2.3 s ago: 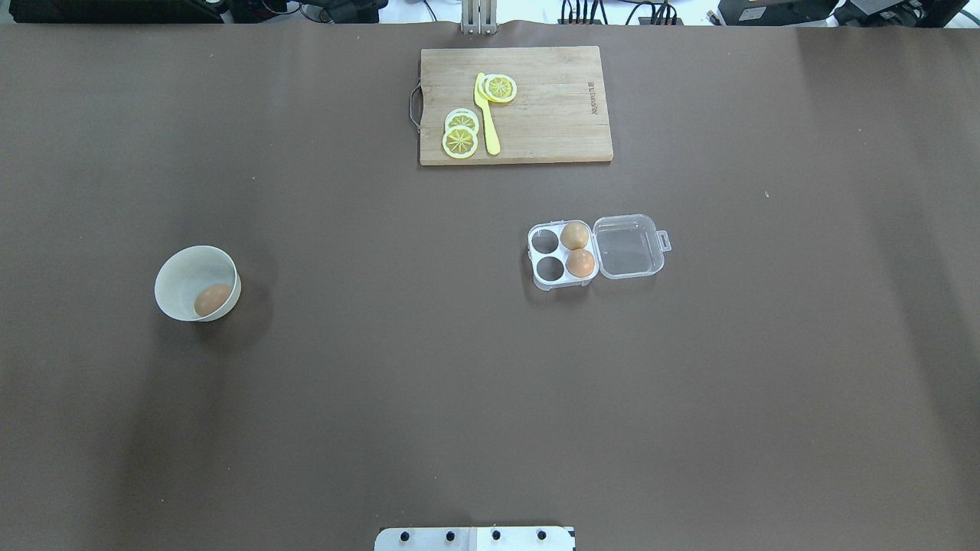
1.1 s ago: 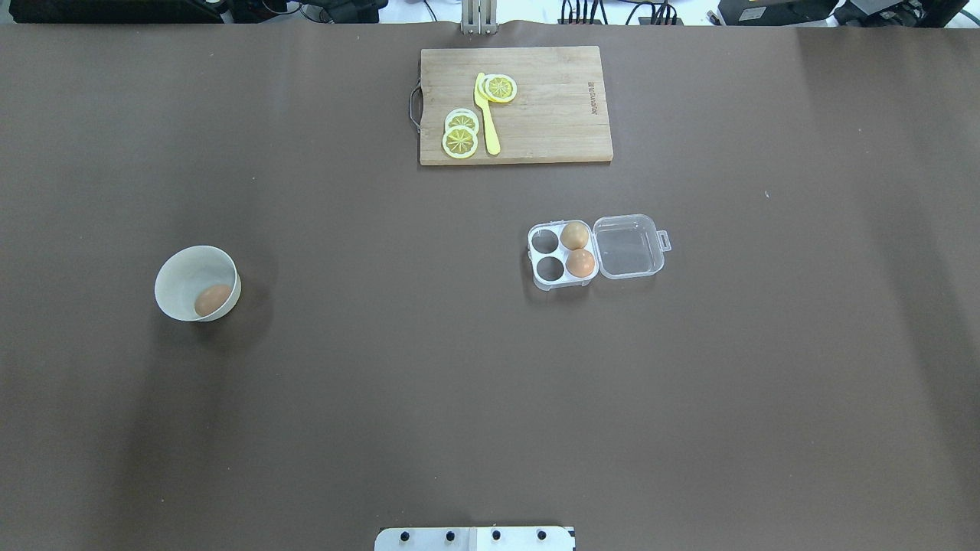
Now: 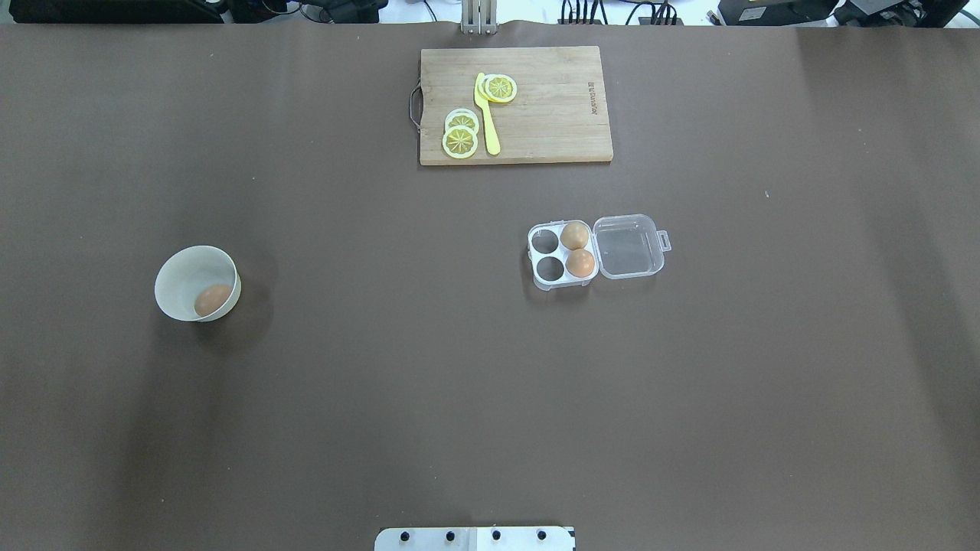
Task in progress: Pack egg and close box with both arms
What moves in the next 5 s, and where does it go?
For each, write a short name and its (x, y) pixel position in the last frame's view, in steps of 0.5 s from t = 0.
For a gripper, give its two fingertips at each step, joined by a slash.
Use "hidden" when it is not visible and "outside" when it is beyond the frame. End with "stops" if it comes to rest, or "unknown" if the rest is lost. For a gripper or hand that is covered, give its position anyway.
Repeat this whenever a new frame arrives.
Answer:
robot's left gripper: outside outside outside outside outside (52, 140)/(107, 122) (154, 216)/(208, 214) (168, 245)/(212, 249) (174, 266)/(217, 272) (185, 272)/(228, 280) (188, 277)/(229, 285)
robot's right gripper: outside outside outside outside outside outside (921, 182)/(977, 189) (884, 184)/(940, 193) (862, 186)/(918, 197) stops

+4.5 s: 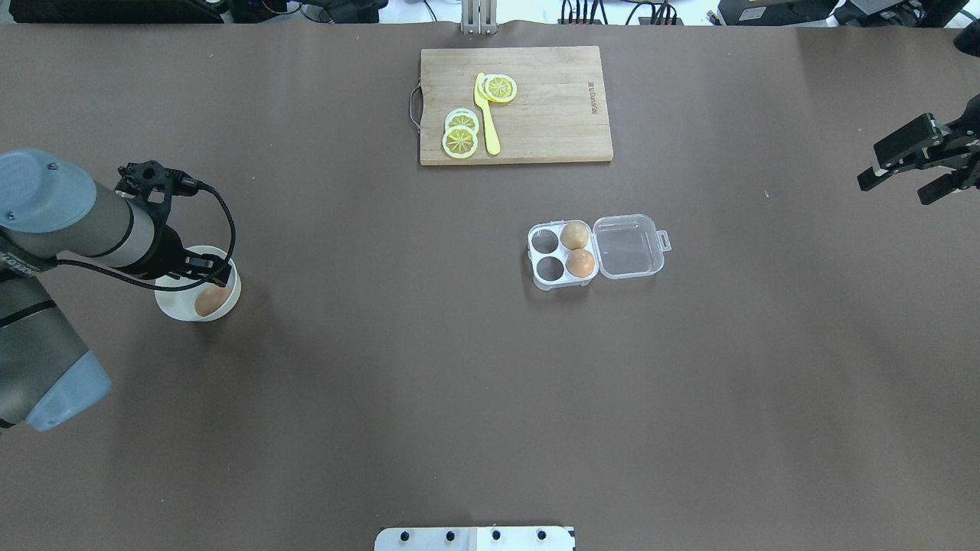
robot's left gripper: (185, 273)/(228, 280) (189, 278)/(230, 286) (193, 283)/(234, 291) (191, 286)/(232, 294) (192, 288)/(233, 296) (193, 291)/(235, 299) (191, 295)/(232, 302) (192, 297)/(233, 304) (198, 297)/(235, 304) stops

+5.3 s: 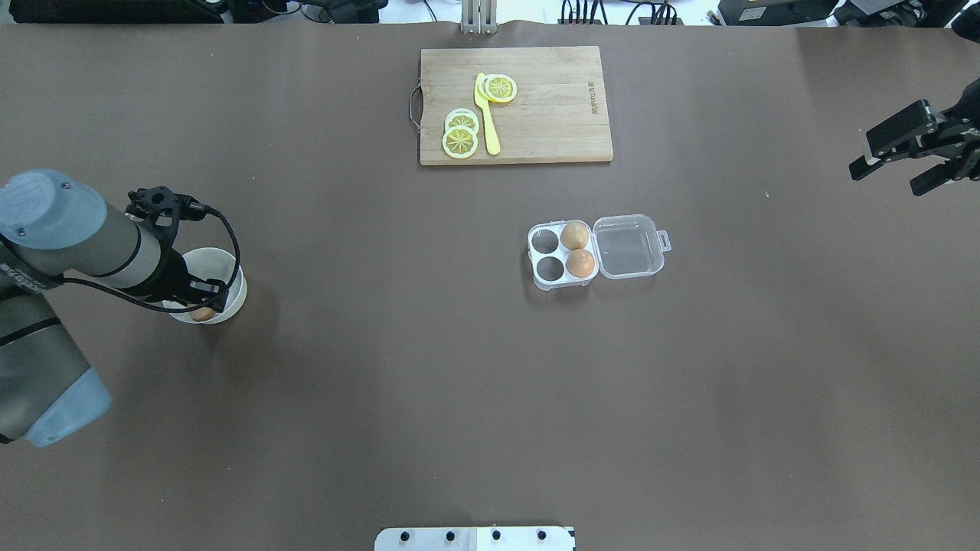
brown egg: (202, 309) (188, 275) (251, 224) (386, 238) (481, 248) (529, 239) (548, 239) stops
robot's left gripper: (197, 300)/(224, 305) (175, 269)/(204, 271) (245, 218)/(272, 213) (397, 239)/(425, 236) (474, 252)/(503, 249) (521, 240)/(550, 236) (530, 235)/(559, 231) (538, 226)/(567, 223) (537, 221)/(566, 217) stops

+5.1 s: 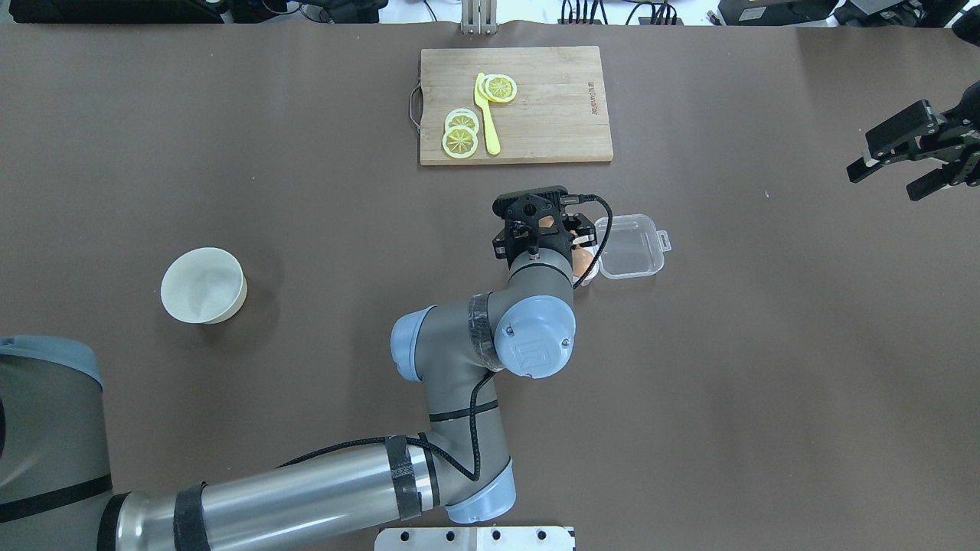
robot's left gripper: (536, 214)/(564, 210) (538, 214)/(566, 210) (538, 214)/(566, 210) (534, 215)/(571, 210) (528, 217)/(582, 208) (534, 199)/(592, 188) (528, 195)/(585, 182) (510, 181)/(563, 162) (498, 183)/(551, 164) stops
robot's right gripper: (847, 178)/(903, 193) (847, 178)/(903, 193) (846, 178)/(902, 194) (846, 178)/(902, 194) (846, 178)/(901, 195) (845, 178)/(900, 194) (824, 157)/(874, 167) (798, 137)/(846, 143) (763, 152)/(803, 157) (728, 176)/(764, 186) (674, 191)/(708, 206)

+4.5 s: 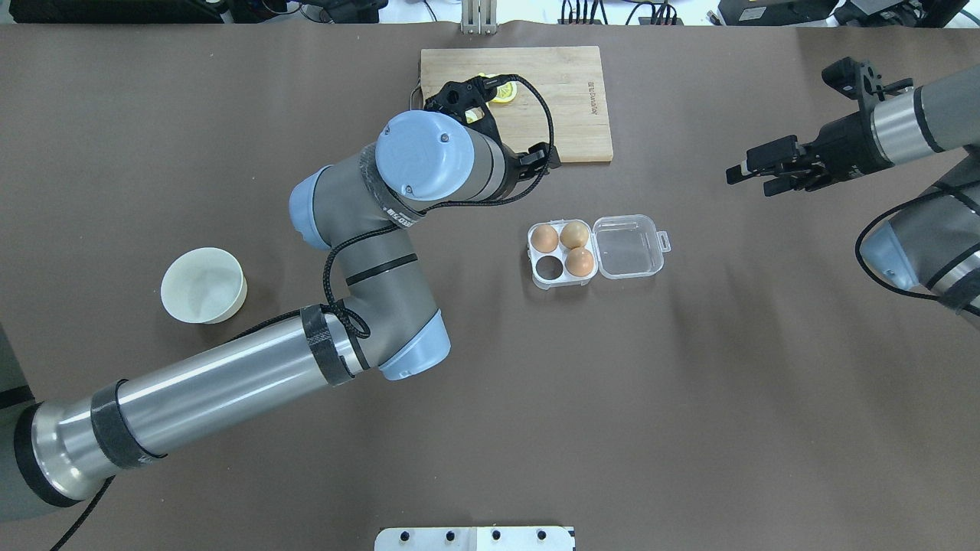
robot's right gripper: (724, 177)/(759, 188) (672, 192)/(706, 208) (671, 202)/(701, 222) (659, 213)/(689, 234) (652, 221)/(679, 239) (643, 220)/(672, 239) (645, 222)/(674, 241) (646, 225)/(671, 242) (647, 232)/(662, 241) stops

